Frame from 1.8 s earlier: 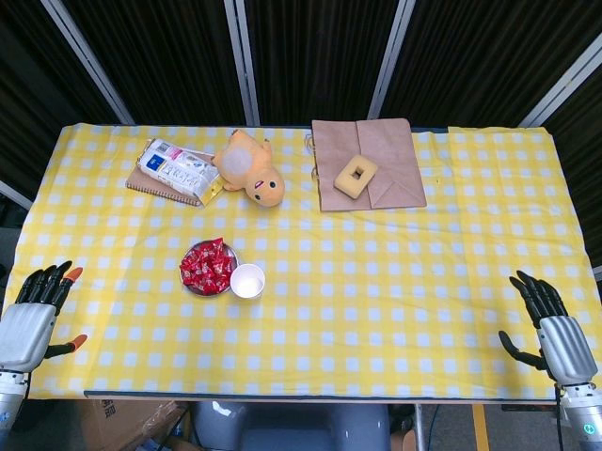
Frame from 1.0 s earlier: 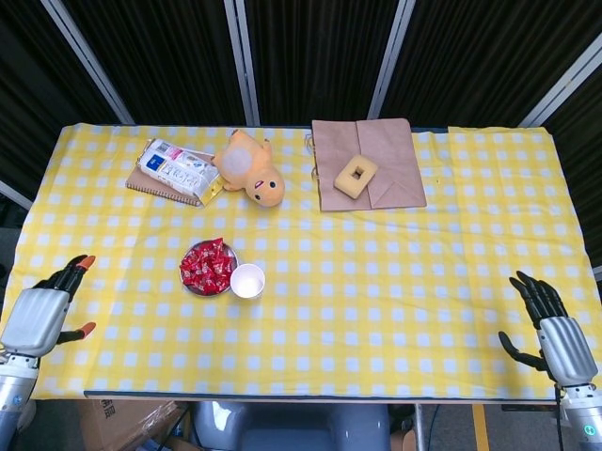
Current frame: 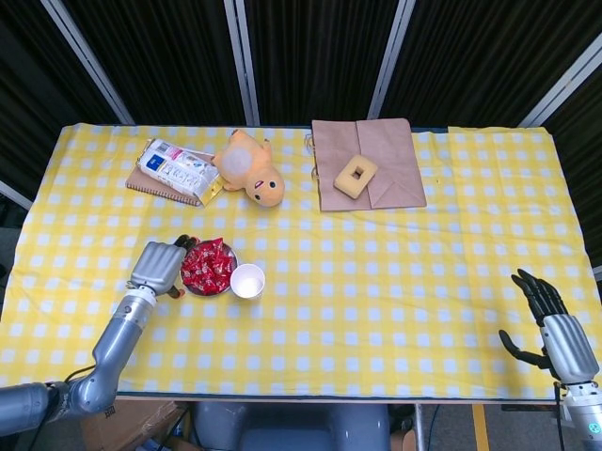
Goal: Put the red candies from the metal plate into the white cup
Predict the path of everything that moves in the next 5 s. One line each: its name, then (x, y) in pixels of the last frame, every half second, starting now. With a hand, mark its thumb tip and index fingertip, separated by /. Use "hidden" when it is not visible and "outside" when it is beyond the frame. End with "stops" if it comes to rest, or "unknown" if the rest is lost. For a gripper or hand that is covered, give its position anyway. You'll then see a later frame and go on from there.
red candy: (204, 269) (204, 269) (205, 269) (207, 272) (205, 272) (200, 269) (198, 265) (213, 262) (239, 270) (252, 279) (253, 285)
left robot hand: (183, 292)/(198, 241) (193, 294)/(207, 245) (198, 294)/(213, 249) (200, 289)/(212, 257) (197, 282)/(206, 262) (193, 276)/(201, 260) (192, 273)/(200, 255) (209, 270)/(217, 251) (234, 278)/(243, 259) (246, 288)/(255, 270) (244, 293)/(257, 265)

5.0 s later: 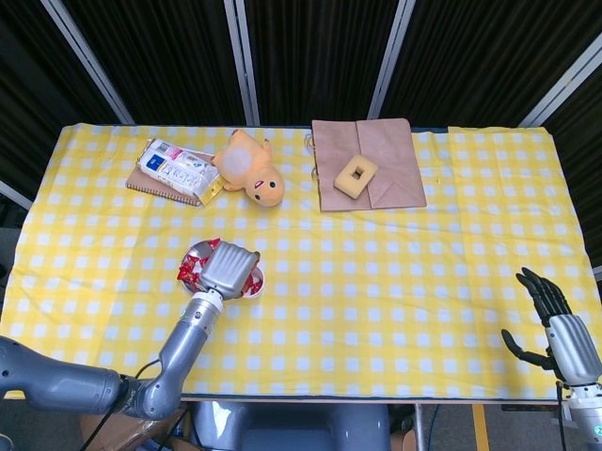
left robot hand: (244, 293)/(257, 265) (235, 275)/(252, 230) (211, 288)/(230, 239) (201, 297)/(220, 248) (206, 297)/(223, 252) (203, 292)/(218, 248) (202, 288)/(214, 254) (202, 283)/(213, 256) (199, 278)/(208, 255) (198, 276)/(207, 253) (198, 271)/(207, 247)

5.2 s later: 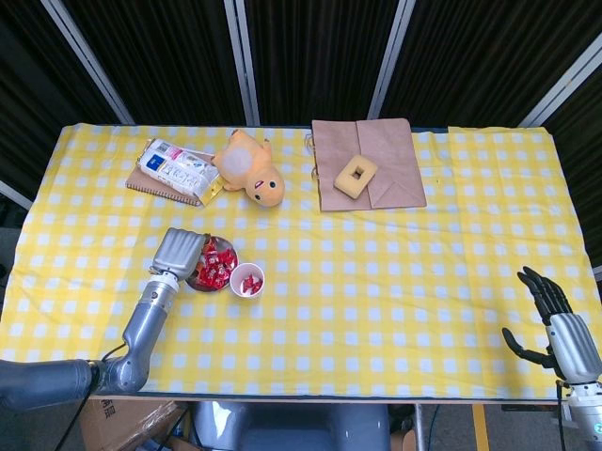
red candy: (204, 273) (202, 273) (205, 272) (206, 263) (223, 261) (243, 272) (245, 288) stops
red candy: (229, 259) (229, 259) (230, 259) (230, 259) (230, 259) hidden (230, 259) (230, 259) (231, 259) (233, 260) (244, 259)
left robot hand: (198, 269)/(208, 243) (191, 287)/(202, 250) (198, 285)/(204, 259) (201, 273)/(205, 253) (216, 271)/(225, 252) (238, 283)/(245, 265) (225, 279)/(242, 240) (211, 284)/(229, 244) (206, 286)/(221, 250) (207, 283)/(217, 260) (203, 279)/(211, 257)

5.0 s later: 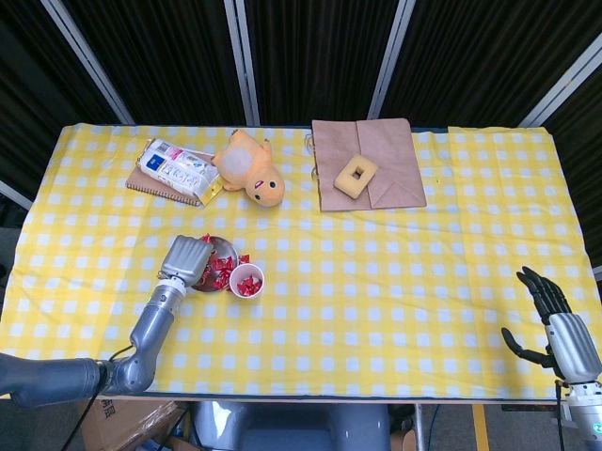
red candy: (223, 264) (223, 262) hidden hidden hidden (222, 261) (223, 262) (220, 262) (215, 268) (219, 269) (238, 271)
red candy: (215, 282) (215, 282) hidden hidden hidden (213, 283) (213, 283) (212, 283) (208, 282) (201, 281) hidden
left robot hand: (203, 279)/(211, 257) (211, 271)/(220, 251) (237, 278)/(246, 259) (245, 284)/(259, 256) (229, 279)/(244, 247) (206, 283)/(222, 247) (208, 288)/(223, 253) (207, 286)/(218, 257) (205, 282)/(214, 259) (211, 279)/(220, 258) (230, 281)/(240, 260)

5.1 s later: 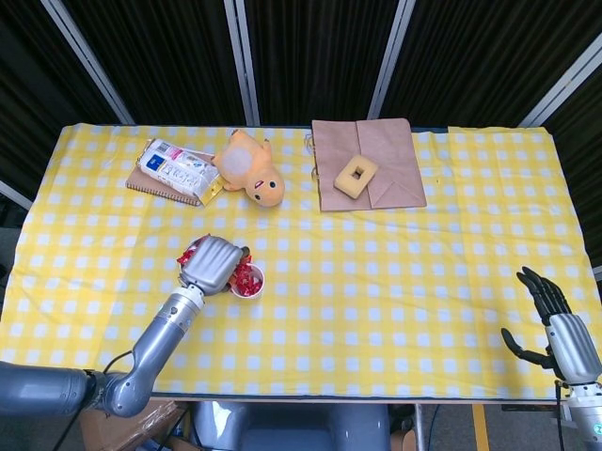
red candy: (242, 272) (248, 277) stops
red candy: hidden hidden hidden (199, 280) (199, 280) (202, 279) (207, 276) (211, 270) (227, 265) (248, 277) (247, 279)
left robot hand: (233, 281)/(245, 260) (240, 290)/(252, 267) (231, 281)/(245, 251) (208, 282)/(219, 250) (193, 286)/(204, 256) (194, 287)/(204, 262) (200, 285)/(208, 267) (203, 278)/(211, 260) (221, 272)/(227, 254) (242, 284)/(252, 264) (241, 283)/(262, 244)

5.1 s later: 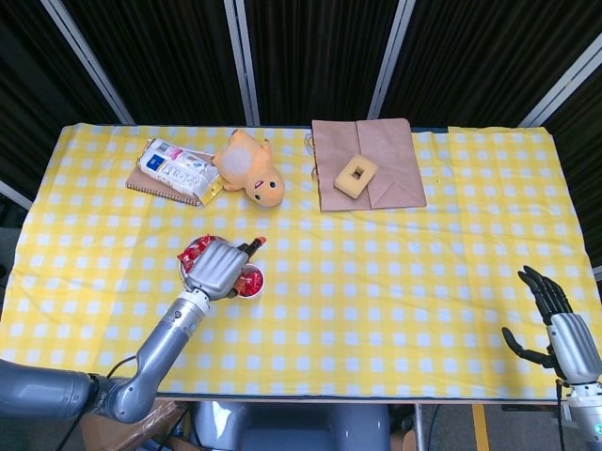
left robot hand: (241, 283)/(264, 240) (218, 278)/(242, 237) (200, 294)/(222, 258) (207, 298)/(226, 269) (205, 300)/(223, 273) (202, 297)/(220, 261) (206, 294)/(226, 251) (217, 291)/(237, 247) (226, 292)/(246, 248) (229, 290)/(247, 255) (229, 288)/(245, 257)

